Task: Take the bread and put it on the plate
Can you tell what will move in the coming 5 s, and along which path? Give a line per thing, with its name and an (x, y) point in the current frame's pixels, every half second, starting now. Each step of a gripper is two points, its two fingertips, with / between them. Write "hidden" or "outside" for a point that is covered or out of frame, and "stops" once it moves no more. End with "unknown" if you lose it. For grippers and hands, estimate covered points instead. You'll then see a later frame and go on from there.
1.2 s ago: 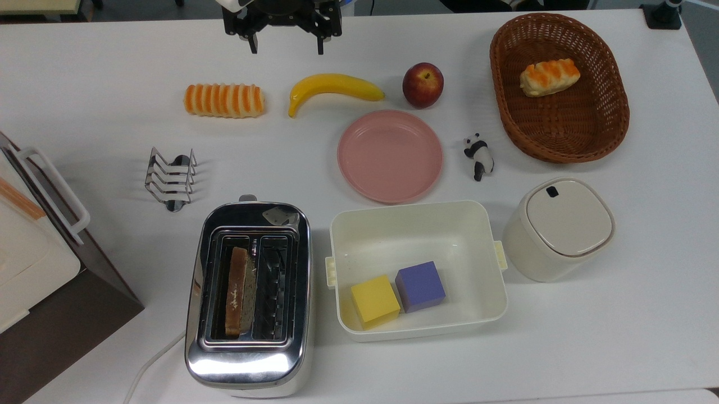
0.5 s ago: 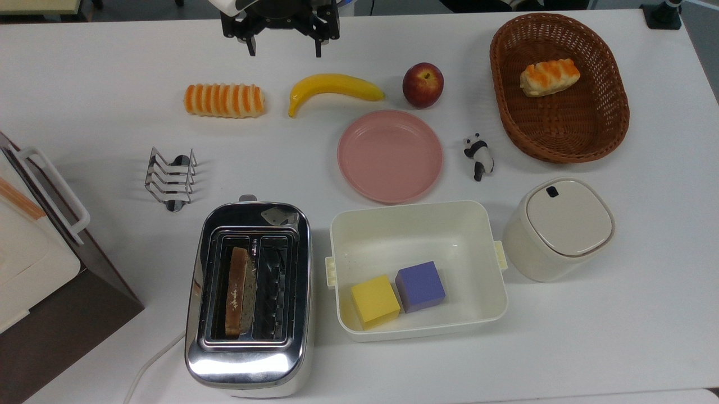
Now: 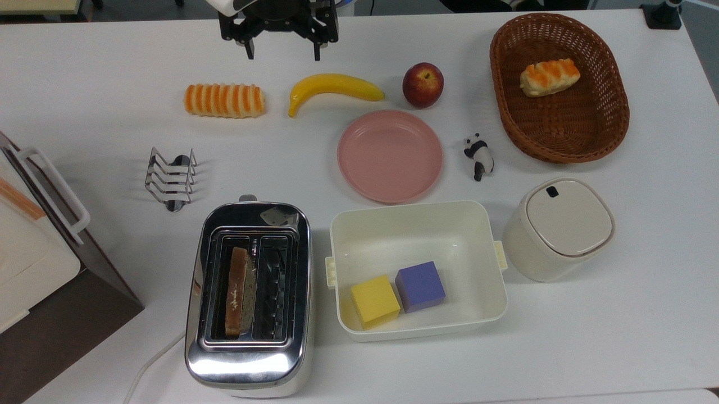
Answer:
slice of brown bread: (242, 291) (242, 291) (242, 291) (242, 291) (240, 291) (232, 289) (222, 258) (255, 174) (351, 128) (381, 139) (376, 145)
gripper: (254, 55)/(314, 57) (239, 80)/(302, 83) (208, 147)/(275, 154) (211, 223)/(275, 231) (194, 254)/(251, 264) (236, 272)/(245, 274) (205, 234)/(214, 236) (253, 137)/(262, 138) (346, 103)/(354, 102) (375, 126)/(382, 125) (378, 129)/(384, 128)

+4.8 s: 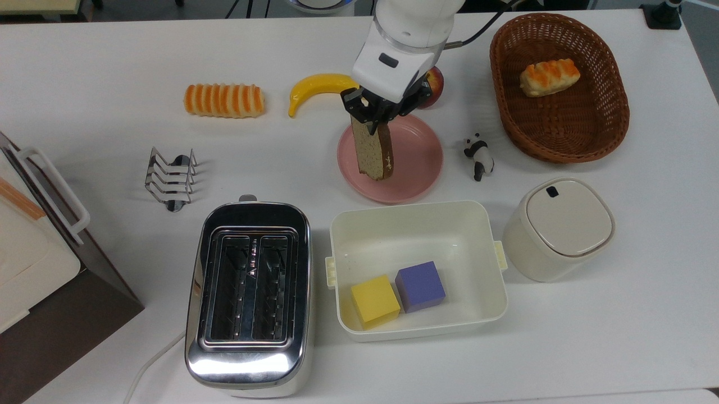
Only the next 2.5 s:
slice of brown bread: (372, 146) (385, 145) (409, 164) stops
gripper: (373, 130)/(379, 129) (379, 129)/(396, 125) (363, 122)/(412, 114) (364, 107)/(415, 104) (262, 58)/(325, 63) (254, 54)/(316, 59)

